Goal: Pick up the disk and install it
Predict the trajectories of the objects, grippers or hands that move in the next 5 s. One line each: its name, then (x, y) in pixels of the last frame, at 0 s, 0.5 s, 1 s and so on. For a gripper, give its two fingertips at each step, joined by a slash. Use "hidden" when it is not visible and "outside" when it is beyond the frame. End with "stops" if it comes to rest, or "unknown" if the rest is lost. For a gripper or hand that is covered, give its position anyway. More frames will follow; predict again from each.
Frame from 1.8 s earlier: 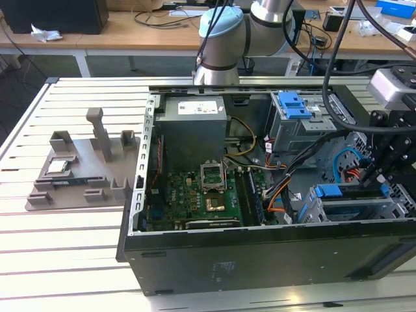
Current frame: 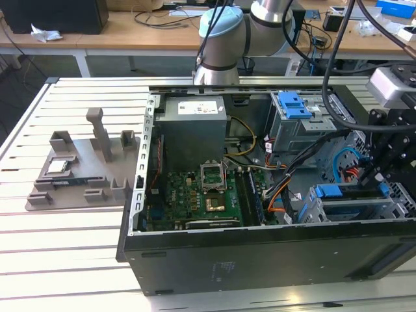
black robot gripper: (358, 180)/(361, 185) (358, 180)/(361, 185) (358, 180)/(361, 185) (358, 181)/(361, 186) (357, 179)/(362, 186) (359, 174)/(365, 186) (368, 164)/(375, 175) (375, 157)/(381, 167) (377, 155)/(383, 165) (378, 153)/(385, 164) (374, 146)/(387, 164)

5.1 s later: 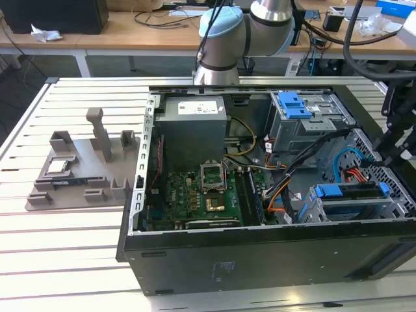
blue SATA cable: (348, 161) (348, 161) (348, 161) (348, 162) (348, 163) (347, 164) (347, 166) (346, 168) stops
black robot gripper: (374, 146)/(387, 164) (367, 152)/(377, 169) (362, 156)/(371, 171) (362, 159)/(368, 170) (362, 161)/(366, 169) (361, 166)/(364, 171) (359, 172)/(361, 178) (356, 179)/(359, 184) (354, 184)/(357, 188) stops

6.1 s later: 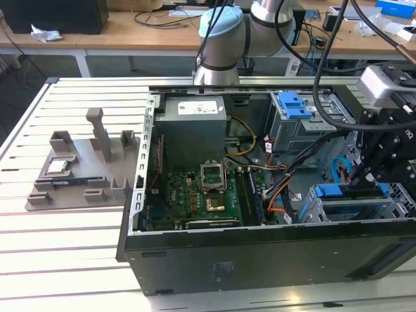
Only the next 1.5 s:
black robot gripper: (350, 181)/(352, 187) (352, 176)/(356, 186) (356, 167)/(362, 179) (364, 153)/(371, 165)

